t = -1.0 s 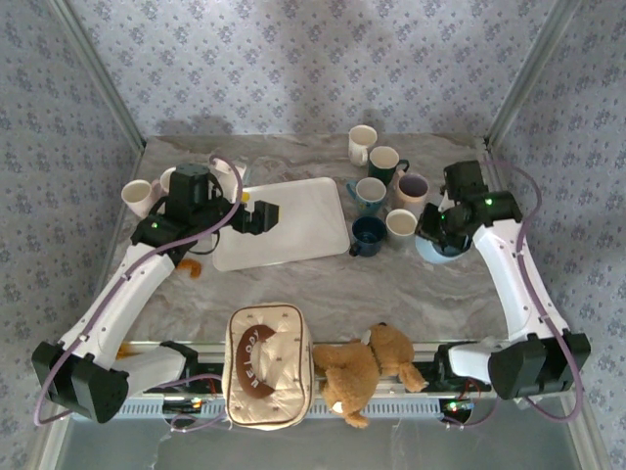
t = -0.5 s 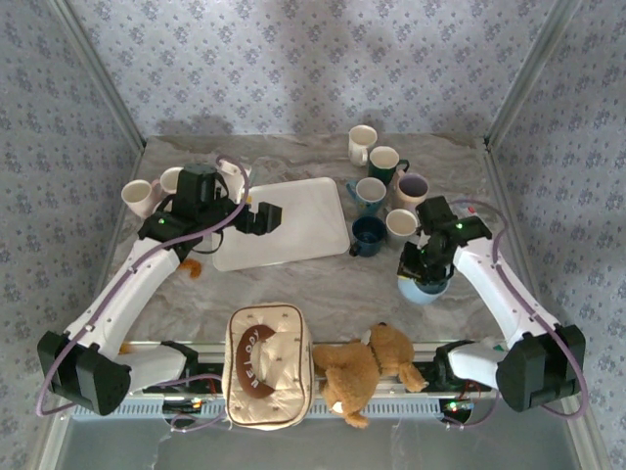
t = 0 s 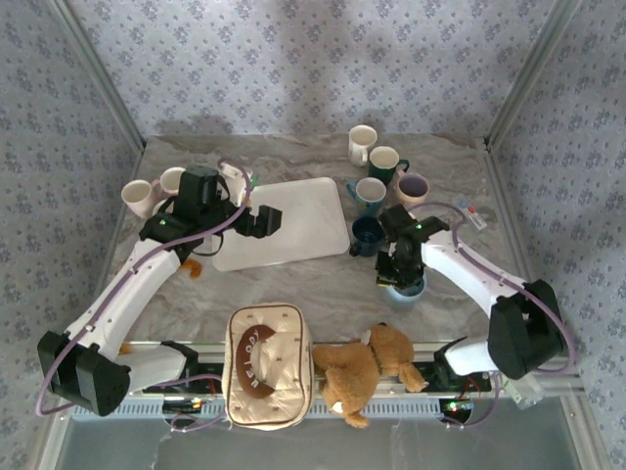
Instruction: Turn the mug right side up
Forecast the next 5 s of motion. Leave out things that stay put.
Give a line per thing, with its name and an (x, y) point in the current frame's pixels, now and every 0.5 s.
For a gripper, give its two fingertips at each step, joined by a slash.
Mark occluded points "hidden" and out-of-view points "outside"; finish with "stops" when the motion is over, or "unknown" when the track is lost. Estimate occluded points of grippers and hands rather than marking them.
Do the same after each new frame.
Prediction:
robot's left gripper: (251, 204)/(280, 214) (249, 205)/(278, 216) (248, 205)/(278, 216) (247, 205)/(277, 216) (244, 204)/(275, 215) (242, 207)/(273, 217) (220, 210)/(253, 220) (192, 218)/(224, 221) (200, 222)/(230, 226) (197, 219)/(226, 223) (196, 219)/(226, 223)
robot's right gripper: (383, 283)/(388, 284) (380, 282)/(385, 284) (379, 283)/(384, 284) (377, 281)/(386, 284) (389, 268)/(398, 271) (397, 235)/(416, 239) (422, 195)/(455, 204) (434, 203)/(469, 209) (425, 214)/(459, 216) (421, 216)/(454, 217) (419, 208)/(452, 210)

